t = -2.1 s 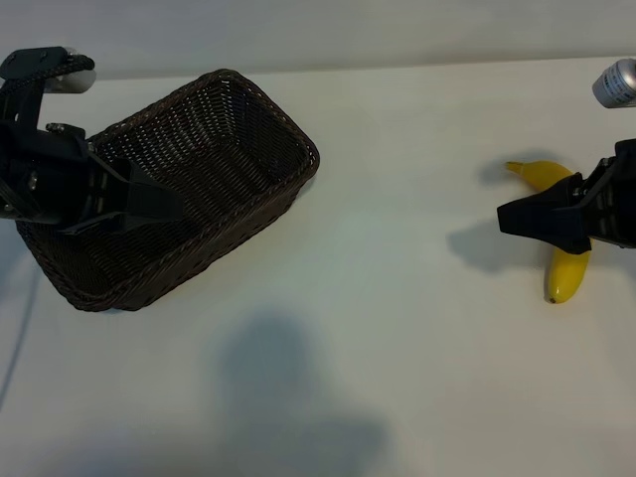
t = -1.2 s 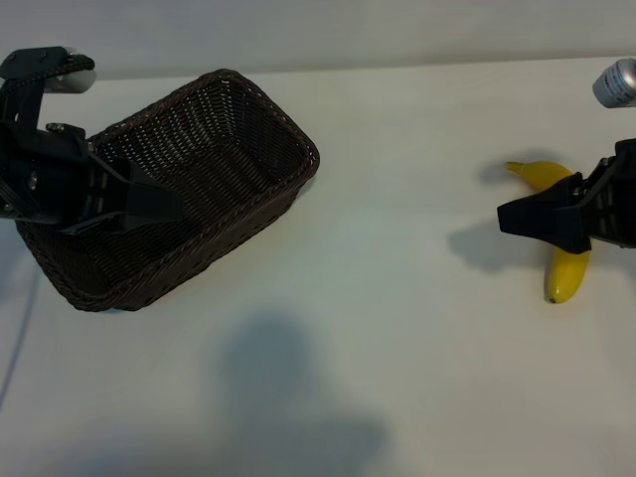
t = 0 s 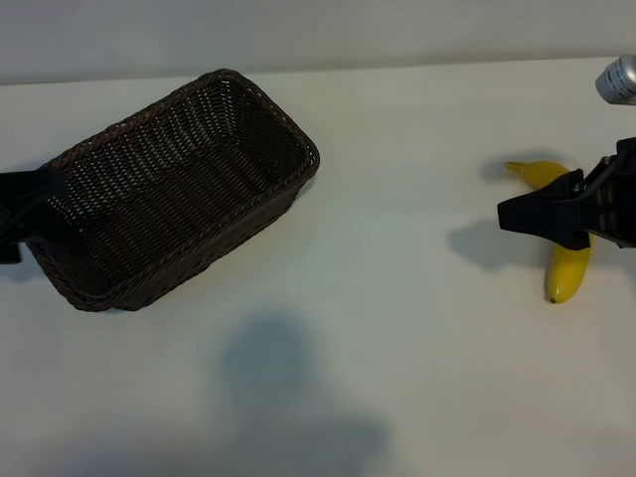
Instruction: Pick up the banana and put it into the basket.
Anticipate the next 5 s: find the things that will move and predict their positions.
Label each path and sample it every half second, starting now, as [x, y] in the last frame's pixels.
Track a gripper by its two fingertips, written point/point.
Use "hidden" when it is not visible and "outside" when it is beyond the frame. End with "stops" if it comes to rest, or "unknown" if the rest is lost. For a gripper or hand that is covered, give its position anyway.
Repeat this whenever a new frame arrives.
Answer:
dark brown wicker basket: [171, 191] [171, 191] [171, 191] [171, 191] [171, 191] [171, 191] [173, 189] [193, 181] [218, 171] [250, 174] [297, 200]
robot's left gripper: [16, 250]/[55, 234] outside/[40, 234] outside/[29, 231] [2, 267]/[42, 246] [20, 268]/[58, 248] [43, 276]/[78, 256] [55, 267]/[72, 257] [66, 232]/[78, 225] [84, 188]/[95, 183] [132, 197]/[143, 194] [197, 213]/[208, 211]

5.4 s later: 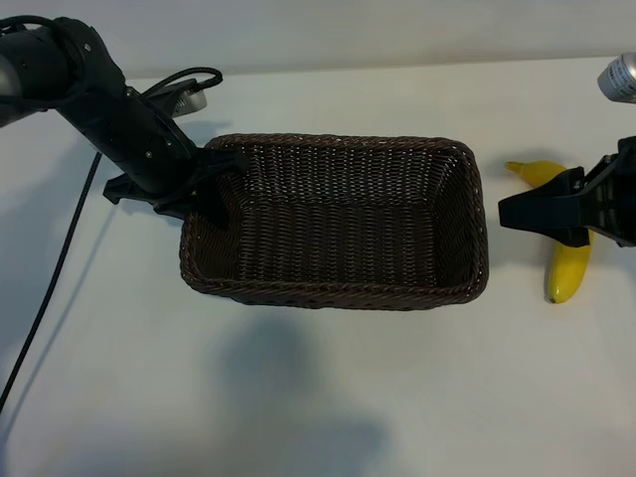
robot's left gripper: [216, 223]/[227, 221] [217, 223]/[232, 221] [179, 209]/[217, 206] [92, 140]/[134, 138] outside/[19, 138] outside outside outside outside outside outside

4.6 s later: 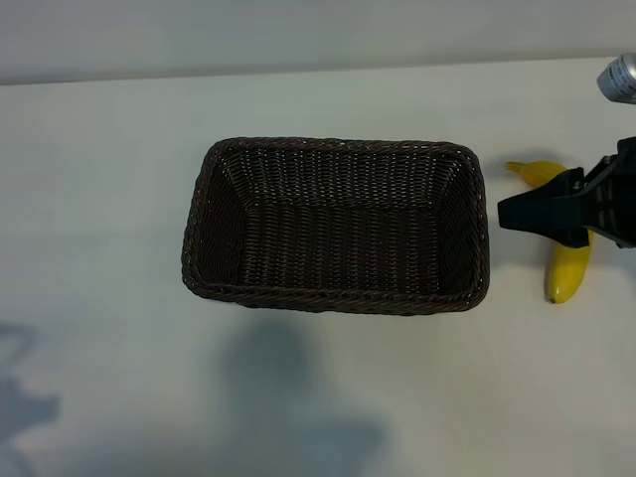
yellow banana: [566, 223] [566, 223] [566, 223] [566, 223] [566, 223] [566, 223] [566, 223] [566, 223] [567, 224] [574, 214] [598, 159]
robot's right gripper: [508, 214]/[544, 208] [510, 206]/[547, 205] [510, 140]/[549, 142] [561, 151]/[608, 154] [595, 192]/outside [563, 194]/[615, 188] [557, 205]/[606, 197] [551, 218]/[598, 210] [549, 223]/[592, 215] [563, 215]/[598, 209] [592, 159]/[631, 151]

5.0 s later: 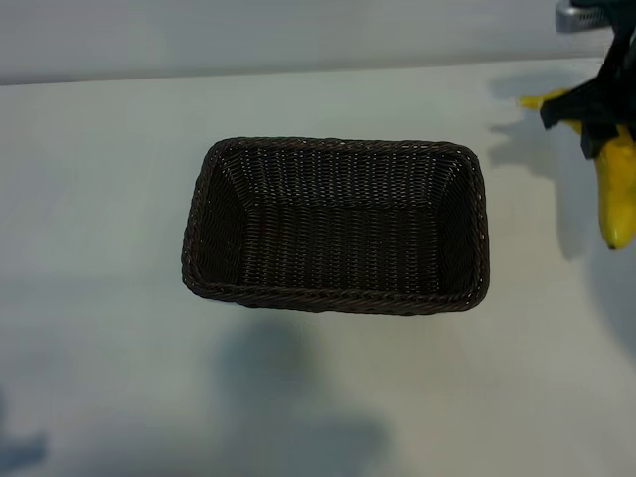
yellow banana: [600, 155] [547, 161] [505, 179] [415, 177] [377, 193] [354, 213] [348, 223] [348, 231] stops
robot's right gripper: [591, 153]/[630, 145] [536, 160]/[562, 136] [490, 184]/[491, 149] [398, 178]/[401, 141] [344, 193]/[347, 158] [339, 224]/[342, 192] [340, 232]/[344, 194] [362, 185]/[366, 143] [451, 144]/[473, 116] [556, 125]/[593, 126] [602, 131]/outside

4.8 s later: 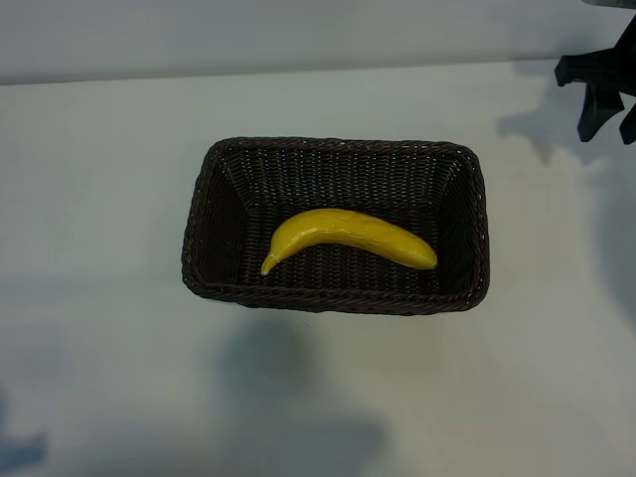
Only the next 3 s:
robot's right gripper: [586, 133]/[625, 135] outside outside outside outside outside outside

